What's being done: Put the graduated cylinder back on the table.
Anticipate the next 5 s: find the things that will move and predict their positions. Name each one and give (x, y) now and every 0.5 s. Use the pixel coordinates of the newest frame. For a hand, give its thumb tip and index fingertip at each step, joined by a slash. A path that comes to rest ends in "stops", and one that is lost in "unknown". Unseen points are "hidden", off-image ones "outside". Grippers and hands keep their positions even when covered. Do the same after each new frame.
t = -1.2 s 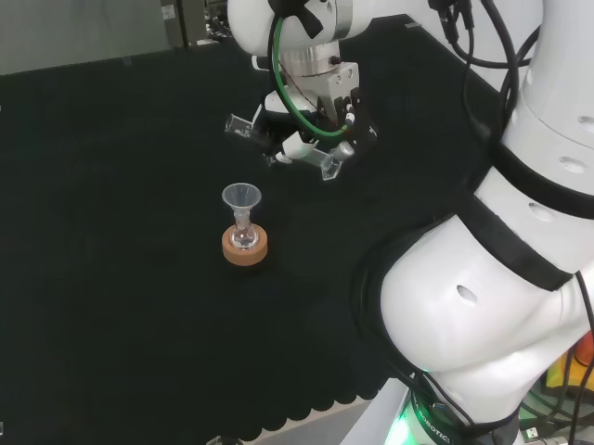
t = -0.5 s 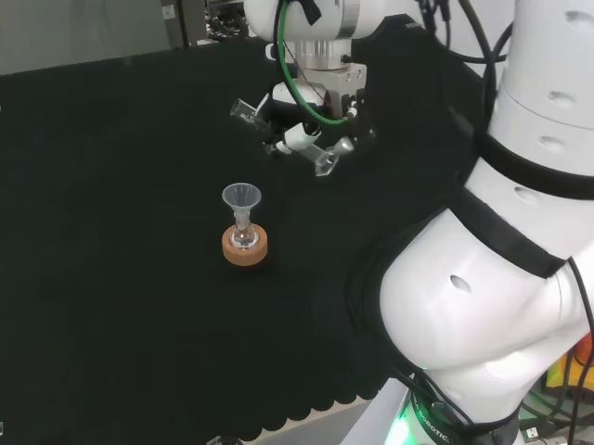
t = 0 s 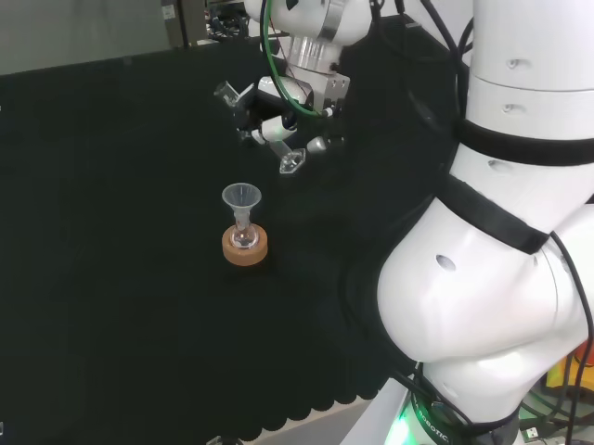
clear graduated cylinder: (257, 126) (242, 120) (233, 120) (227, 123) (227, 127) (229, 128) (229, 130) (231, 130) (236, 130) stops
five-fingered robot hand: (242, 136)/(238, 116) (227, 129)/(224, 110) (218, 130)/(216, 111) (212, 131)/(211, 113) (212, 133)/(211, 116) (215, 135)/(214, 118) (216, 137)/(214, 120) (218, 137)/(215, 121) (224, 136)/(216, 123) (226, 129)/(216, 108) (230, 125)/(221, 93)

